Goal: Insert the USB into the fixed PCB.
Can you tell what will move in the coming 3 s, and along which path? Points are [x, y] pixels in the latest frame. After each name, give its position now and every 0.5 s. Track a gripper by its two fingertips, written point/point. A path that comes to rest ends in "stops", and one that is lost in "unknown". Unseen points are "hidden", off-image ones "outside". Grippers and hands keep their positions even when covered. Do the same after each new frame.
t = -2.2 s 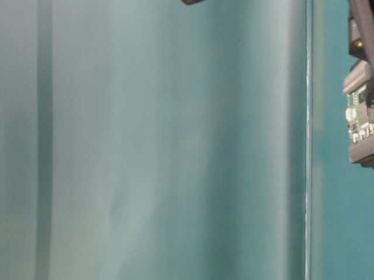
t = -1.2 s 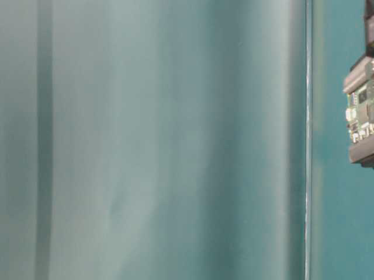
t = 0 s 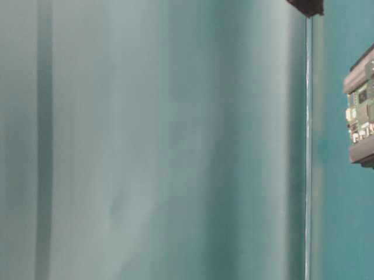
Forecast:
right gripper: [309, 17]/[321, 14] [292, 27]/[304, 24] outside outside outside outside outside

